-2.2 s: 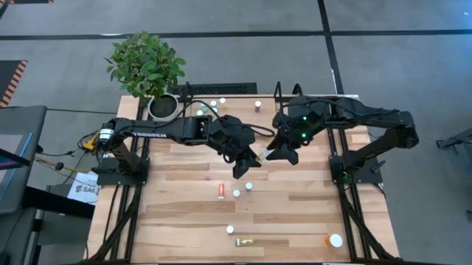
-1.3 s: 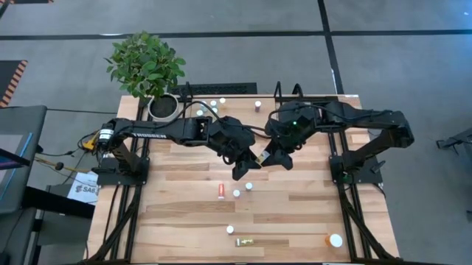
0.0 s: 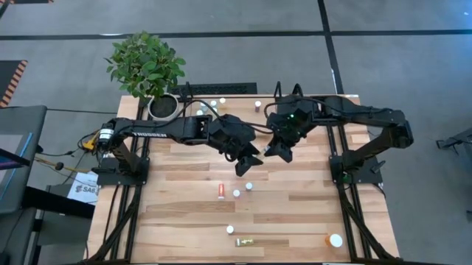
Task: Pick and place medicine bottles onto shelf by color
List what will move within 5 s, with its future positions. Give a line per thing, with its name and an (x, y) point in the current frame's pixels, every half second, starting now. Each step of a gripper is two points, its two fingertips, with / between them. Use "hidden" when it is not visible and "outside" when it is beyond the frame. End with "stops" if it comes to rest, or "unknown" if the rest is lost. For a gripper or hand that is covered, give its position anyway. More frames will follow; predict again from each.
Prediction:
small yellow bottle with white cap: (263, 153) (266, 134) hidden hidden hidden hidden hidden hidden hidden hidden hidden
robot's left gripper: (260, 155)/(262, 164) (250, 145)/(253, 152) (225, 123)/(230, 130) (214, 110)/(217, 118) (213, 104)/(217, 112) stops
robot's right gripper: (264, 154)/(264, 150) (266, 133)/(268, 129) (258, 124)/(261, 120) (258, 122)/(263, 119) (257, 122)/(259, 116) (260, 119)/(260, 113) (264, 117)/(264, 111) (264, 120)/(265, 114) stops

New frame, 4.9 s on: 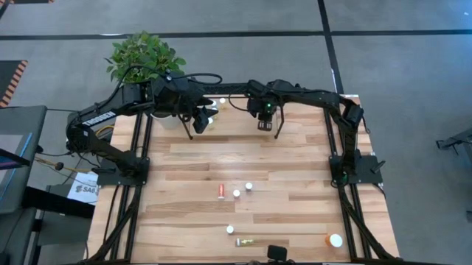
robot's left gripper: (213, 103)/(217, 111) (213, 103)/(217, 111) (213, 103)/(218, 111) (213, 103)/(218, 111) (213, 103)/(218, 111) (213, 103)/(218, 111) (213, 103)/(218, 111) (211, 106)/(216, 113) (209, 111)/(214, 119) (227, 129)/(232, 136) (237, 159)/(241, 167)
robot's right gripper: (262, 119)/(263, 114) (262, 118)/(263, 113) (261, 117)/(262, 112) (261, 119)/(261, 114) (262, 121)/(263, 115) (262, 121)/(262, 115) (264, 118)/(265, 108) (264, 115)/(268, 106) (274, 141)/(277, 130) (312, 180)/(318, 171) (336, 229)/(341, 217)

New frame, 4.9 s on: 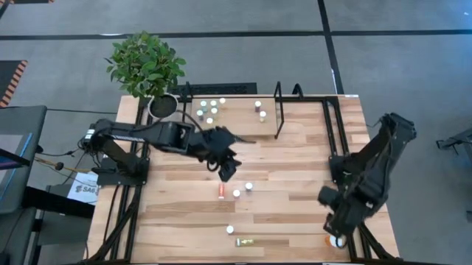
robot's left gripper: (236, 155)/(241, 163) (235, 167)/(240, 175) (234, 171)/(239, 179) (234, 170)/(239, 179) (234, 171)/(239, 179) (234, 171)/(239, 179) (234, 171)/(239, 179) (235, 170)/(239, 179) (236, 169)/(238, 179) (230, 170)/(232, 180) (230, 170)/(233, 180)
robot's right gripper: (332, 224)/(338, 213) (334, 242)/(339, 227) (332, 248)/(338, 232) (336, 250)/(341, 235) (335, 251)/(340, 236) (336, 250)/(341, 235) (340, 252)/(344, 236) (339, 253)/(352, 244) (334, 245)/(350, 241) (336, 242)/(350, 235) (336, 240)/(348, 231)

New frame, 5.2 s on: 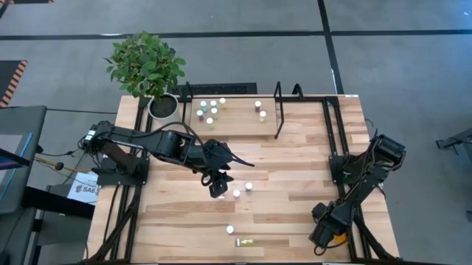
large orange bottle with white cap: (339, 237) (337, 238) (323, 230) (292, 203) (261, 162) (242, 120) (239, 109) (234, 110) (234, 112) (235, 108) (235, 106)
robot's left gripper: (230, 170)/(233, 180) (230, 170)/(233, 179) (230, 169)/(233, 178) (229, 170)/(233, 179) (218, 154)/(223, 162) (198, 125)/(202, 134) (191, 112)/(196, 122) (190, 108)/(196, 117) (189, 105)/(196, 113) (188, 100)/(195, 107) (188, 99)/(195, 106)
robot's right gripper: (332, 238)/(342, 228) (328, 238)/(335, 230) (315, 232)/(322, 223) (278, 199)/(283, 190) (249, 159)/(255, 151) (234, 117)/(242, 111) (234, 109)/(242, 103) (229, 108)/(237, 103) (228, 110)/(236, 103) (230, 104)/(238, 98) (230, 102)/(238, 97)

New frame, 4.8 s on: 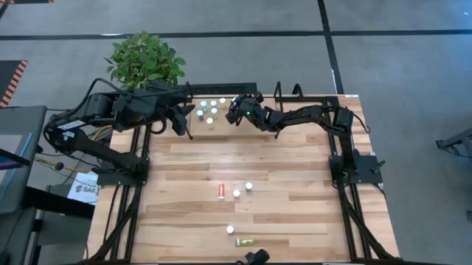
robot's left gripper: (188, 98)/(195, 106) (188, 99)/(195, 106) (189, 99)/(195, 107) (189, 101)/(196, 108) (190, 101)/(196, 109) (190, 101)/(196, 109) (190, 101)/(196, 109) (190, 102)/(196, 109) (190, 102)/(196, 109) (190, 105)/(196, 112) (187, 110)/(193, 117)
robot's right gripper: (231, 102)/(239, 96) (231, 103)/(239, 98) (230, 104)/(238, 98) (228, 104)/(236, 98) (230, 107)/(239, 100) (230, 105)/(238, 98) (229, 108)/(236, 101) (229, 110)/(236, 103) (225, 112)/(235, 103) (226, 115)/(237, 103) (239, 133)/(246, 117)

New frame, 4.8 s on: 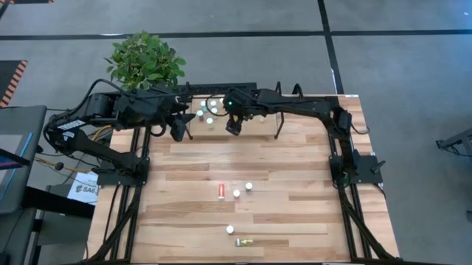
robot's left gripper: (190, 107)/(195, 115) (186, 114)/(192, 121) (202, 133)/(207, 141) (220, 158)/(224, 166) (221, 166)/(225, 174) (221, 165)/(225, 174) (218, 165)/(223, 174) stops
robot's right gripper: (229, 123)/(238, 109) (253, 155)/(258, 137) (269, 186)/(270, 165) (285, 220)/(283, 200) (280, 221)/(281, 202) (272, 216)/(273, 198) (269, 211)/(270, 194) (256, 199)/(254, 184) (250, 200)/(247, 185) stops

